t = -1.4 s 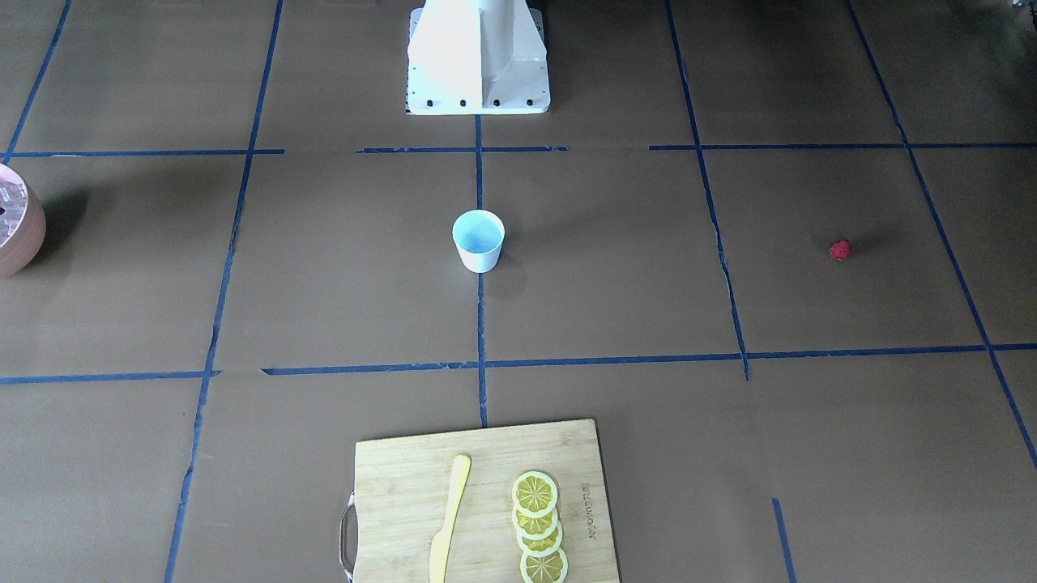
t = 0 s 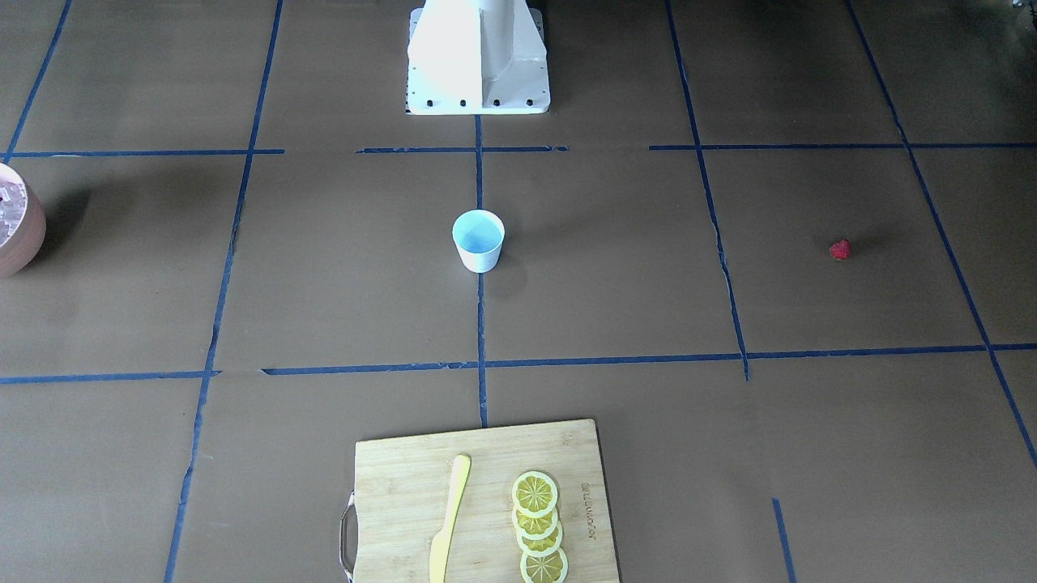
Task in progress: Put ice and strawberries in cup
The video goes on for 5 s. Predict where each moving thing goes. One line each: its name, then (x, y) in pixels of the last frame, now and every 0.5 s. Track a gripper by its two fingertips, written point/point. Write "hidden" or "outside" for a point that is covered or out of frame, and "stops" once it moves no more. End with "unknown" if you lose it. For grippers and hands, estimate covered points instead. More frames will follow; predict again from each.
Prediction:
clear ice cube: hidden hidden hidden (384, 205) (484, 228) (484, 236) (483, 243) stops
left gripper: outside outside outside (379, 204)/(392, 208) (476, 224)/(491, 230) (476, 224)/(490, 233) (476, 225)/(490, 236) outside outside outside outside

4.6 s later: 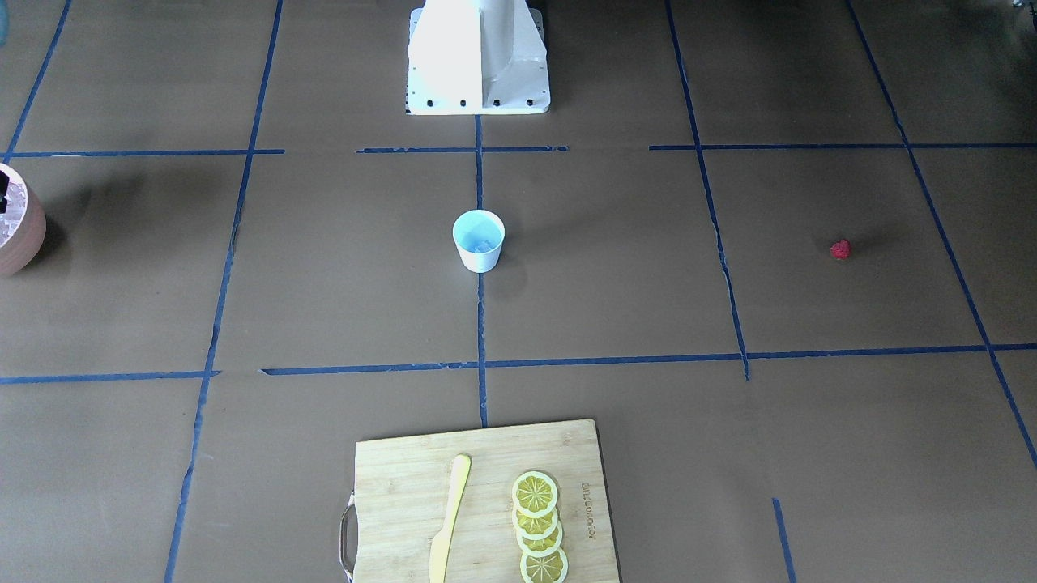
clear ice cube: hidden hidden hidden hidden hidden hidden hidden hidden (44, 186) (203, 192) (356, 199)
left gripper: outside outside outside outside outside outside outside outside (39, 185)/(54, 185) (198, 190)/(212, 191) (351, 197)/(366, 198)

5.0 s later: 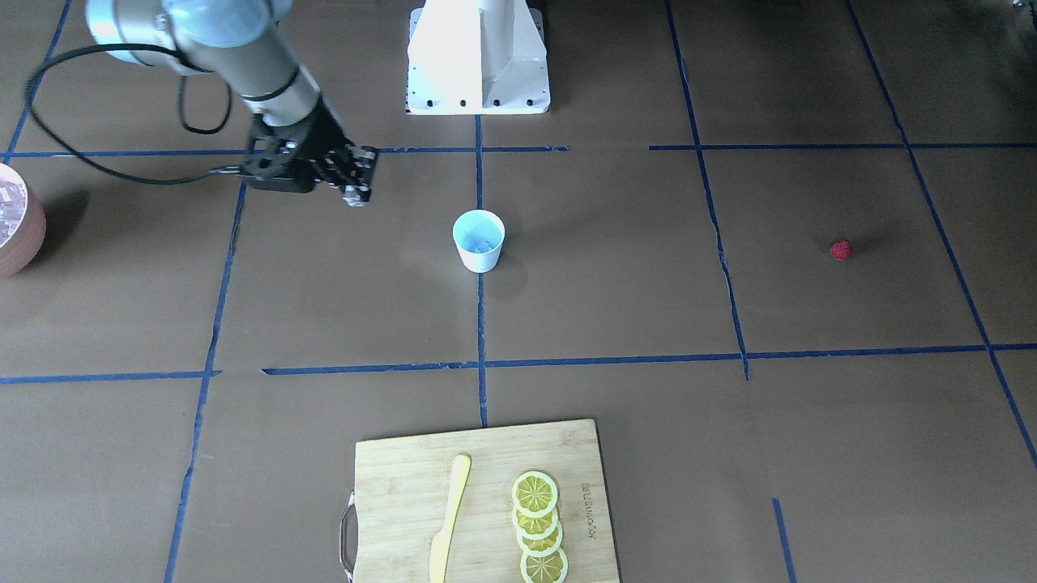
clear ice cube: (353, 198) (398, 214) (444, 230) (478, 243) stops
left gripper: (348, 196)/(363, 198) (395, 208)/(408, 205) (441, 219)/(452, 213) (436, 227)/(445, 216) (267, 219)/(275, 207) (98, 212)/(104, 198) outside outside outside outside outside

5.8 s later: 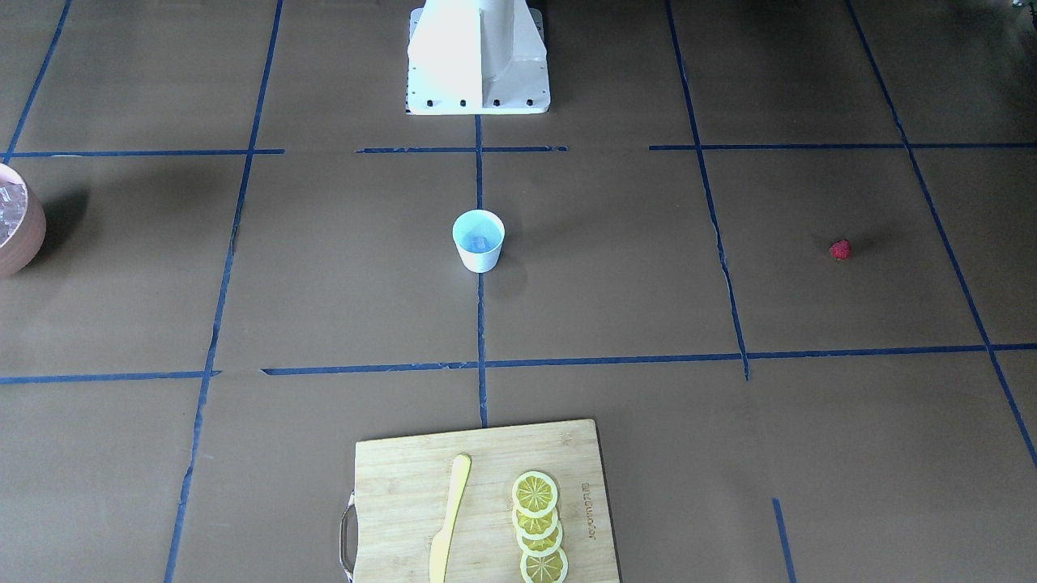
clear ice cube: hidden hidden hidden hidden (345, 201) (421, 207) (491, 212) (485, 224) (478, 237) stops
left gripper: outside outside outside outside (339, 198)/(355, 201) (413, 203)/(430, 208) (483, 209)/(501, 214) (455, 217)/(469, 214) (425, 225)/(435, 215) (371, 229)/(378, 215) (288, 227)/(293, 213)
right gripper: outside outside outside outside outside outside outside outside outside (989, 168)/(998, 173) (929, 196)/(938, 200)

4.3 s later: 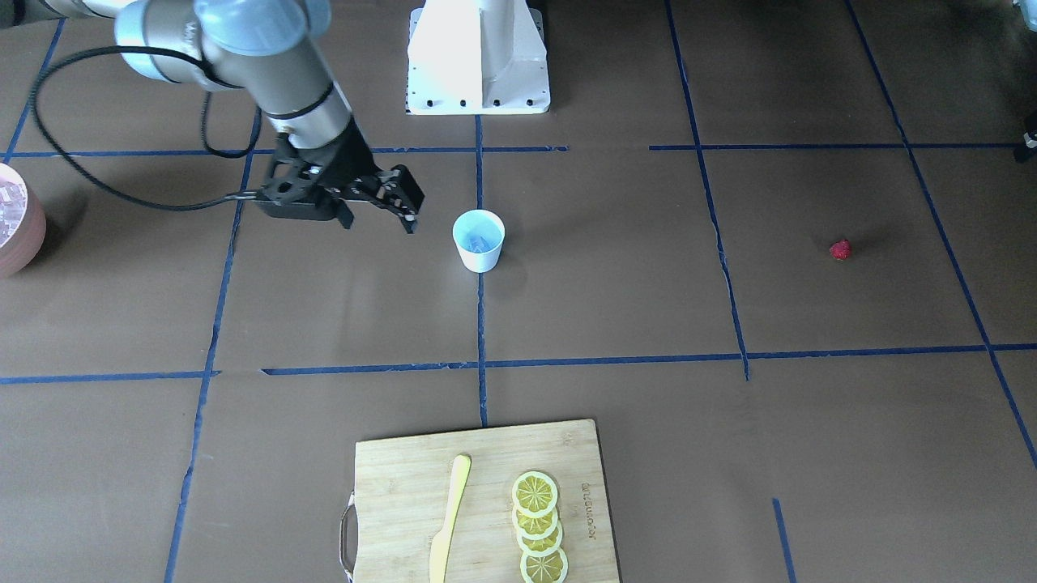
red strawberry: (839, 249) (839, 249) (839, 249) (839, 249) (839, 249) (838, 249) (818, 248) (721, 238) (643, 232) (570, 226) (497, 220)
left gripper: (408, 230)/(416, 215) (325, 228)/(331, 214) (241, 226)/(245, 212) (157, 224)/(159, 211) (154, 223)/(156, 211) (154, 223)/(156, 211) (151, 223)/(153, 210) (137, 219)/(140, 208) (131, 219)/(135, 207) stops
right gripper: (1016, 155)/(1024, 160) (956, 184)/(964, 188) (895, 212)/(905, 216) (835, 240)/(845, 243) (831, 245)/(844, 247) (828, 248)/(845, 250) (807, 249)/(826, 251) (709, 238)/(729, 241) (632, 232)/(652, 234) (560, 226)/(580, 228) (487, 220)/(508, 222)

